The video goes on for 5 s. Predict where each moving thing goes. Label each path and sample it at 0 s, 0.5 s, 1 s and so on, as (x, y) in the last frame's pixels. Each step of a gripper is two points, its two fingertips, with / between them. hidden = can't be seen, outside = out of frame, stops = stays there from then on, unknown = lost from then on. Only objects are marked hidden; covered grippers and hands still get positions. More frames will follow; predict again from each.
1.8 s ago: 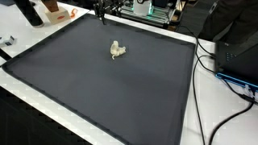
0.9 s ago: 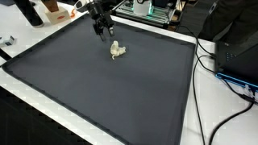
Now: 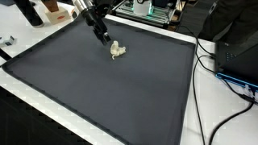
gripper: (106, 45)/(110, 42) (105, 44)/(108, 44) (105, 44)/(109, 46) (103, 45)/(109, 50) (104, 45)/(113, 52) (104, 42)/(116, 52) (105, 41)/(118, 53) (107, 42)/(120, 54) (109, 42)/(123, 55) (112, 42)/(125, 54) (114, 42)/(128, 53)

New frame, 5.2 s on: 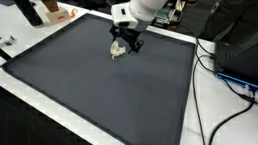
gripper: (114, 41)/(128, 52) (112, 39)/(128, 49) (111, 36)/(127, 45) (110, 30)/(127, 37) (107, 23)/(124, 29) (107, 27)/(125, 31) (107, 41)/(124, 40) (109, 49)/(124, 47) (115, 52)/(120, 51) (116, 51)/(118, 51) (114, 52)/(121, 51)

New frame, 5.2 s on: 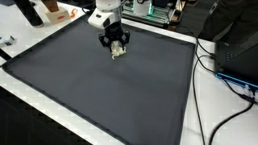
gripper: (112, 51)/(122, 50) (107, 46)/(124, 44) (107, 35)/(124, 32) (105, 34)/(117, 29) (107, 36)/(112, 32) (110, 39)/(110, 37) (109, 41)/(106, 43) (108, 41)/(105, 47) (108, 41)/(107, 49) (107, 40)/(108, 52) (107, 40)/(110, 53)

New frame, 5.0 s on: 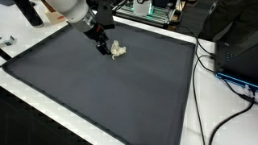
gripper: (107, 40)/(110, 53) (107, 40)/(113, 54) (108, 39)/(116, 54) (109, 40)/(120, 55) (113, 46)/(124, 59) (113, 43)/(126, 54) (113, 38)/(128, 48) (113, 37)/(129, 43) (116, 34)/(134, 37) (119, 28)/(138, 28) (118, 18)/(137, 17)

